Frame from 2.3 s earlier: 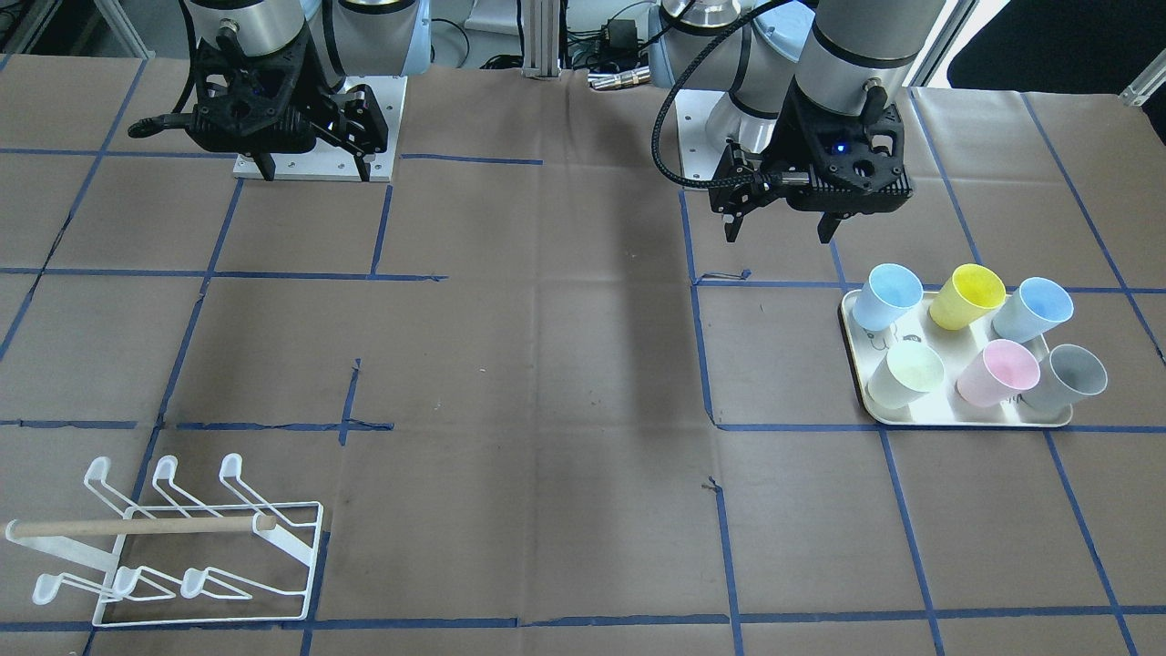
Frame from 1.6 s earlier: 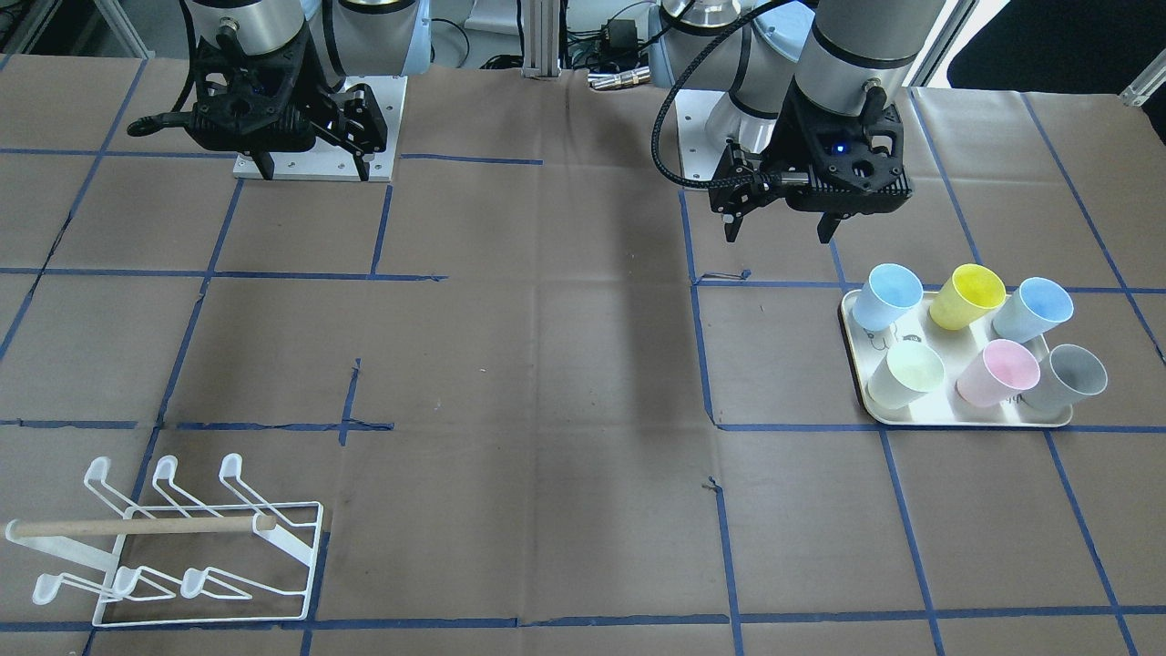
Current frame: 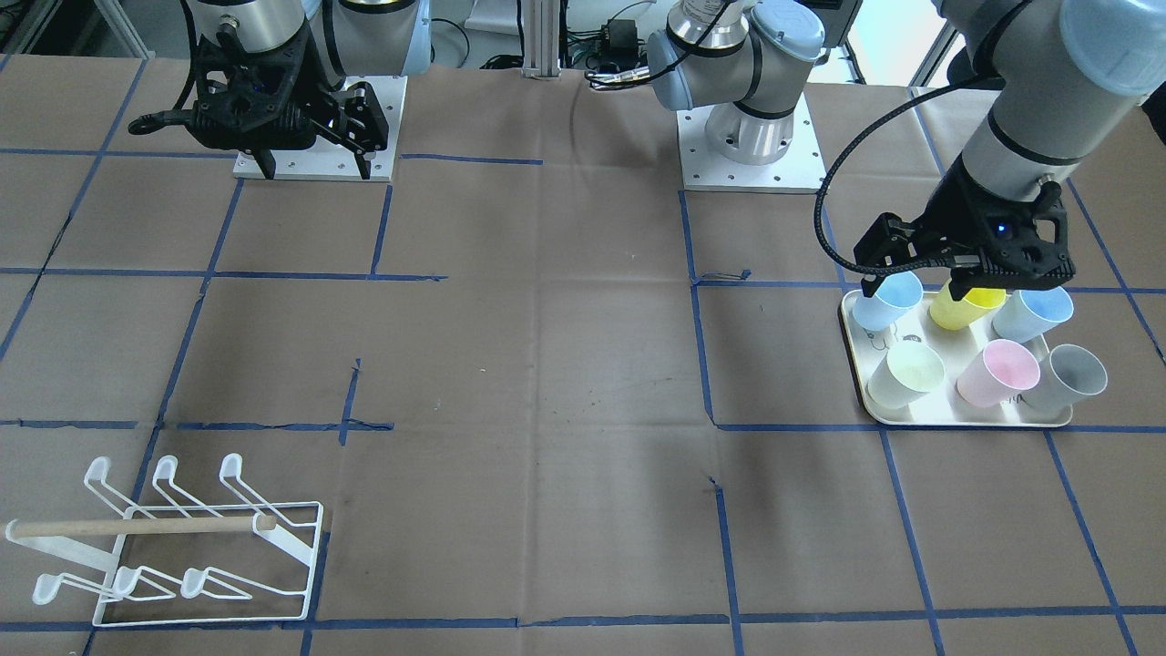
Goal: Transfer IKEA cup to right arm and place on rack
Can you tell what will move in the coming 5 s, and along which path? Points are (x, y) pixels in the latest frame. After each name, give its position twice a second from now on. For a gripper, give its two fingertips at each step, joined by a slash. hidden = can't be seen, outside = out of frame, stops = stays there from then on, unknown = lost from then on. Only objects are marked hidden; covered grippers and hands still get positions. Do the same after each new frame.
pale white cup: (906, 374) (906, 374) (906, 374) (904, 375) (901, 377) (910, 370) (923, 361) (937, 352) (942, 367) (942, 398) (937, 427)
robot's left gripper: (945, 300)/(867, 298) (942, 338)/(869, 336) (933, 355)/(869, 356) (918, 364)/(857, 367) (906, 370)/(847, 373) (898, 369)/(854, 371) (876, 365)/(873, 365) (919, 344)/(916, 345) (986, 321)/(983, 321) (965, 344)/(961, 343) (876, 430)/(873, 430)
robot's right gripper: (363, 174)/(277, 173) (364, 174)/(277, 174) (364, 176)/(278, 175) (364, 177)/(278, 176) (364, 177)/(278, 176) (364, 177)/(278, 176) (362, 173)/(276, 172) (363, 171)/(276, 171) (363, 171)/(277, 170) (363, 171)/(276, 170) (387, 192)/(304, 192)

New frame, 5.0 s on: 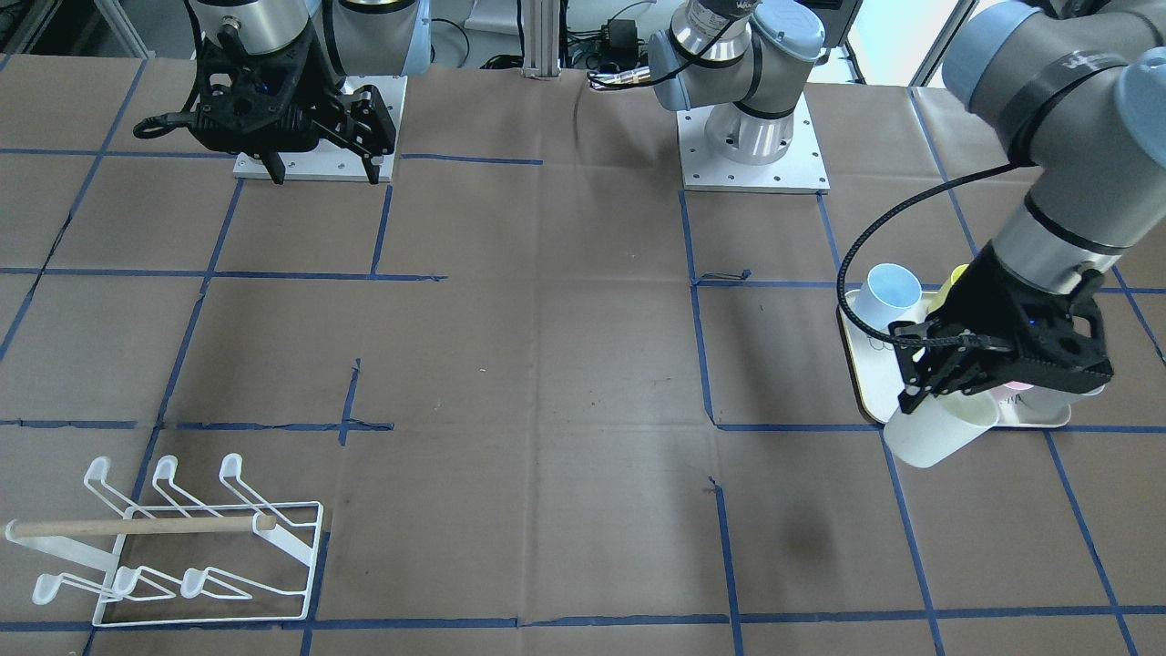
pale white cup: (942, 428) (803, 407) (664, 387) (613, 375) (596, 368) (579, 360) stops
robot's left gripper: (880, 428)/(876, 427) (754, 445)/(750, 443) (621, 359)/(618, 356) (597, 332)/(595, 329) (573, 330)/(571, 327) (558, 329)/(556, 326) stops
robot's right gripper: (385, 190)/(302, 190) (429, 270)/(362, 267) (480, 276)/(437, 275) (503, 272)/(479, 274) (502, 269)/(486, 270) (503, 275)/(487, 281) (504, 308)/(490, 309) (504, 328)/(497, 320) (523, 340)/(515, 330) (538, 349)/(527, 340) (551, 362)/(538, 351)

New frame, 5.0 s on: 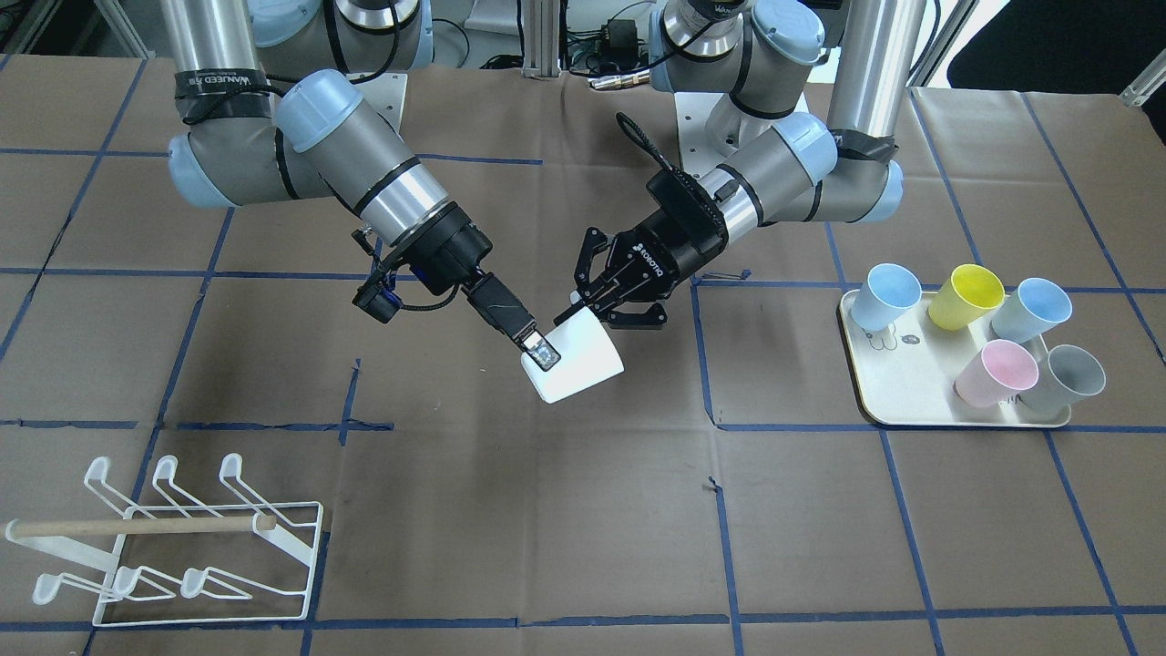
pale white cup: (572, 357) (572, 357) (572, 357) (573, 356) (574, 356) (541, 372) (466, 409) (392, 446) (310, 480) (212, 504) (158, 540)
robot's left gripper: (557, 330)/(555, 327) (557, 331)/(555, 328) (557, 331)/(555, 328) (557, 331)/(555, 328) (562, 337)/(551, 322) (599, 353)/(550, 290) (690, 365)/(631, 304) (742, 389)/(675, 332) (757, 443)/(679, 402) (794, 377)/(709, 361) (832, 268)/(748, 265)
robot's right gripper: (551, 362)/(538, 351) (563, 371)/(547, 359) (570, 380)/(553, 366) (569, 386)/(557, 375) (572, 384)/(559, 373) (572, 384)/(559, 374) (538, 406)/(524, 398) (427, 455)/(399, 460) (327, 497)/(274, 508) (208, 519)/(131, 531) (142, 569)/(60, 578)

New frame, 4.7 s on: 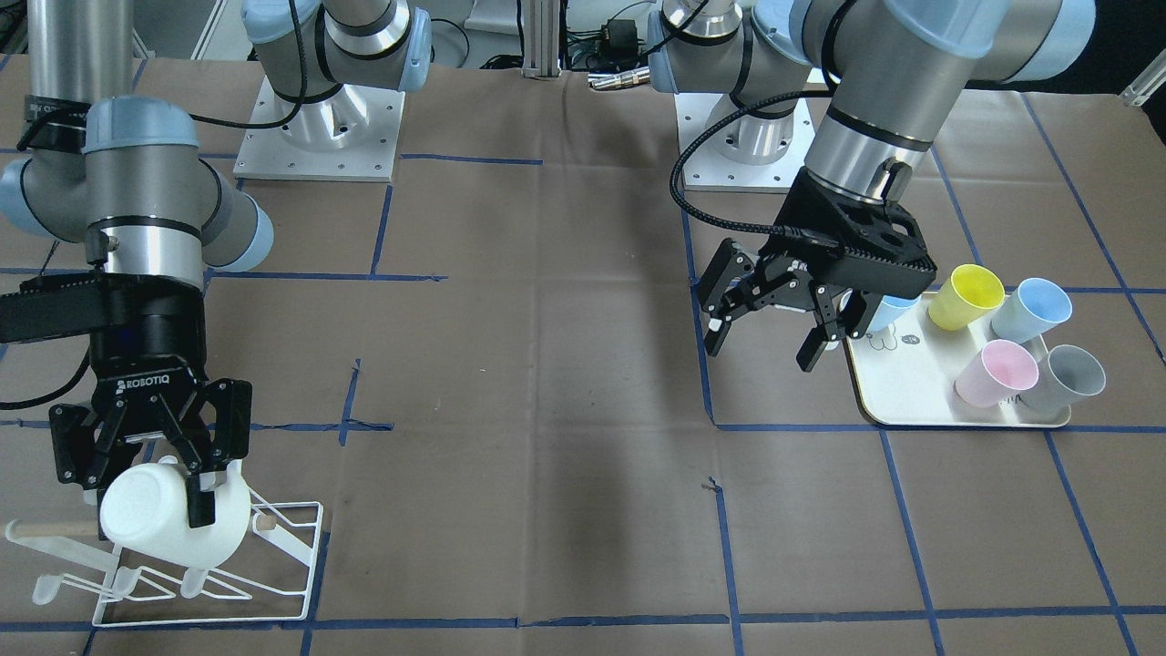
pale white cup: (173, 514) (147, 557) (134, 587) (149, 586) (168, 584) (187, 582) (201, 584) (210, 590) stops
robot's left gripper: (810, 329)/(726, 320) (840, 243)/(755, 242) (839, 227)/(755, 225) (859, 228)/(781, 223) (938, 229)/(868, 225) (935, 230)/(867, 225) (925, 247)/(860, 239) (907, 267)/(845, 260) (895, 282)/(837, 275) (895, 287)/(840, 281) (880, 286)/(849, 283)
robot's right gripper: (176, 536)/(95, 547) (134, 586)/(53, 594) (153, 603)/(76, 611) (170, 600)/(96, 608) (185, 597)/(113, 604) (195, 596)/(123, 603) (210, 586)/(112, 597) (199, 582)/(98, 594) (173, 539)/(53, 557) (196, 478)/(64, 506) (290, 446)/(176, 484)

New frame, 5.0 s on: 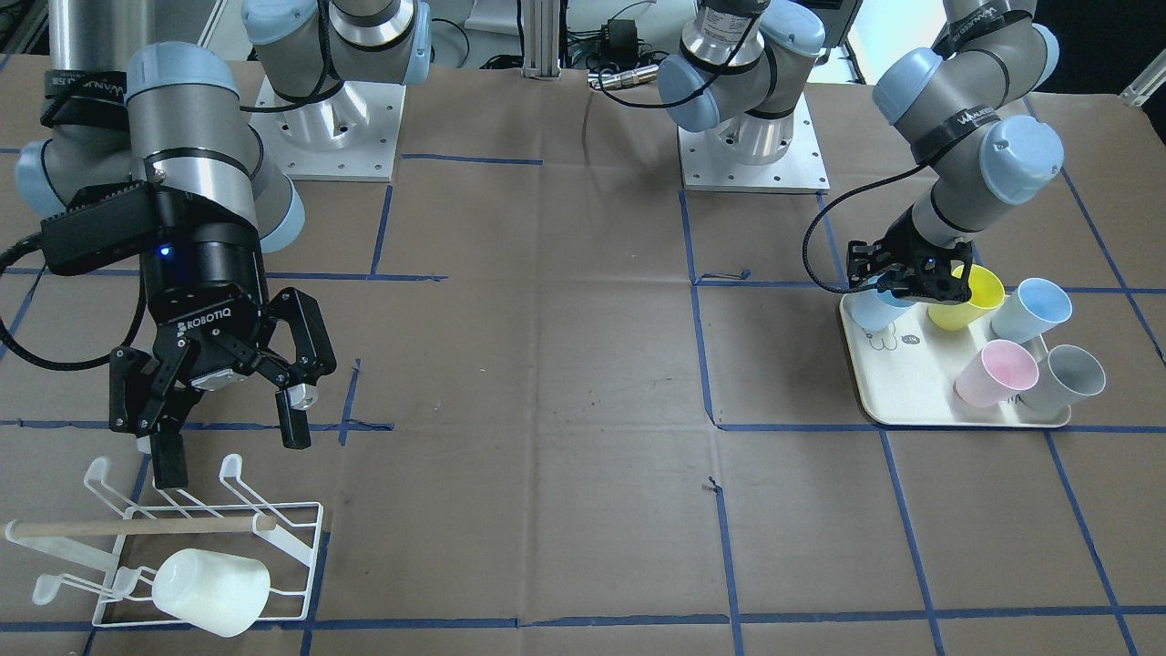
light blue cup: (884, 301) (919, 296) (955, 292) (1016, 345) (1031, 410) (941, 501) (838, 520) (721, 483) (599, 439) (592, 431) (585, 423)
robot's left gripper: (881, 286)/(848, 283) (884, 281)/(882, 280) (931, 273)/(930, 273) (1010, 288)/(1007, 288) (1023, 384)/(1021, 383) (936, 478)/(933, 476) (775, 472)/(773, 470) (674, 432)/(672, 430) (586, 405)/(585, 403) (563, 387)/(562, 385) (568, 387)/(566, 385)
robot's right gripper: (289, 446)/(174, 484) (322, 444)/(247, 478) (392, 441)/(345, 456) (438, 399)/(414, 403) (454, 360)/(443, 373) (453, 353)/(454, 367) (458, 362)/(460, 373) (458, 374)/(459, 381) (468, 386)/(468, 390) (486, 390)/(484, 394) (495, 403)/(496, 407)

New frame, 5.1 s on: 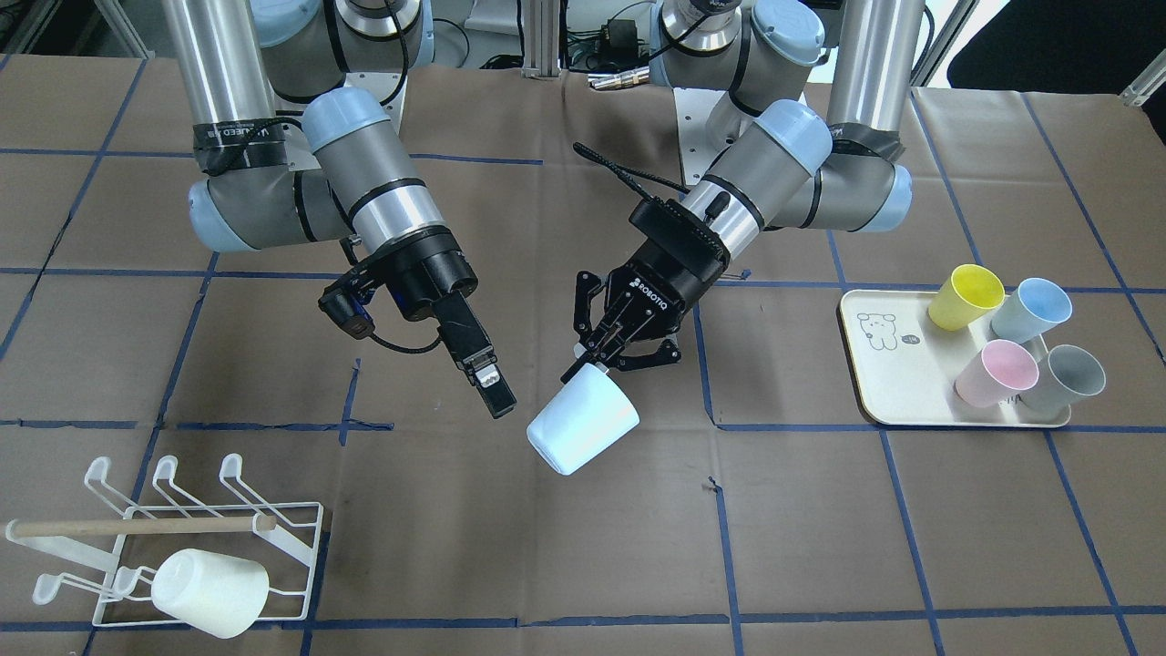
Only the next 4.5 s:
light blue cup: (583, 421) (583, 421) (583, 421) (583, 421) (583, 421) (583, 422) (566, 430) (536, 441) (507, 453) (437, 477)
robot's left gripper: (567, 388)/(565, 386) (565, 388)/(563, 386) (565, 389)/(563, 387) (565, 389)/(563, 387) (565, 389)/(563, 387) (565, 389)/(563, 387) (582, 402)/(554, 375) (639, 408)/(570, 350) (742, 401)/(665, 352) (798, 412)/(715, 375)
robot's right gripper: (502, 407)/(502, 411) (535, 426)/(532, 426) (544, 437)/(541, 434) (565, 440)/(559, 437) (574, 442)/(568, 438) (580, 446)/(574, 443) (581, 445)/(575, 442) (578, 447)/(571, 445) (527, 468)/(516, 471) (435, 497)/(405, 515)

